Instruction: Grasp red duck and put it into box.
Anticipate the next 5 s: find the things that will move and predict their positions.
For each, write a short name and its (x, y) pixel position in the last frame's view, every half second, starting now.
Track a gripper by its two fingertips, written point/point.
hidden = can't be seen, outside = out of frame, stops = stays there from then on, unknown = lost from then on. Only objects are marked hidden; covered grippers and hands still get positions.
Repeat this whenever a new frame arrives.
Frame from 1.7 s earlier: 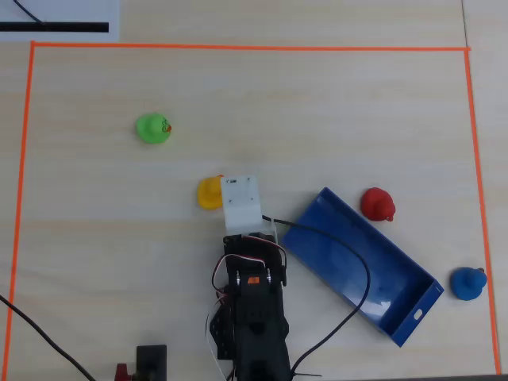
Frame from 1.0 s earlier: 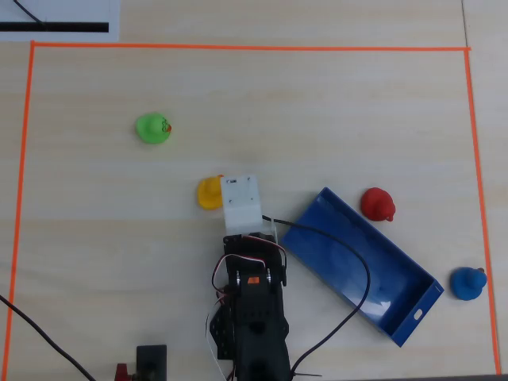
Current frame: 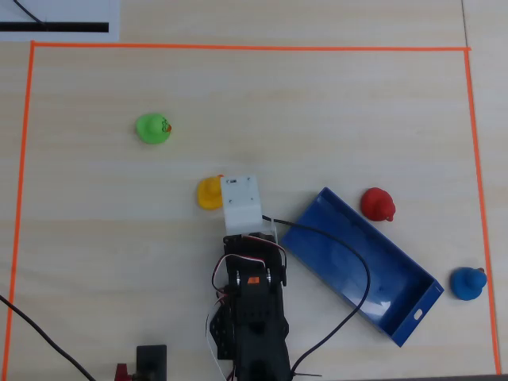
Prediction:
gripper: (249, 239)/(245, 239) (249, 239)/(245, 239) (249, 239)/(245, 239) (249, 237)/(249, 237) (263, 189)/(263, 189) (361, 99)/(355, 96) (455, 163)/(434, 147) (414, 208)/(392, 193) (394, 212)/(370, 199) (388, 215)/(364, 202) (400, 216)/(377, 203)

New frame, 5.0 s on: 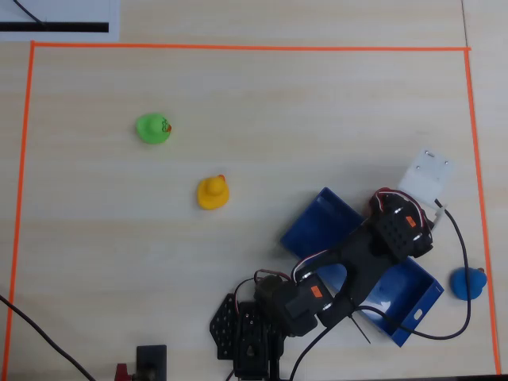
red rubber duck: (383, 204) (383, 203) (383, 202) hidden hidden (407, 214) (388, 257) (358, 272) (354, 270) hidden hidden
gripper: (400, 216)/(377, 203) (401, 215)/(378, 202) (397, 223)/(373, 209) (400, 224)/(386, 216) (409, 212)/(401, 207) (420, 207)/(412, 201) (394, 269)/(387, 261) (368, 281)/(362, 276) (370, 277)/(352, 260) (372, 278)/(356, 259) (365, 257)/(365, 257)

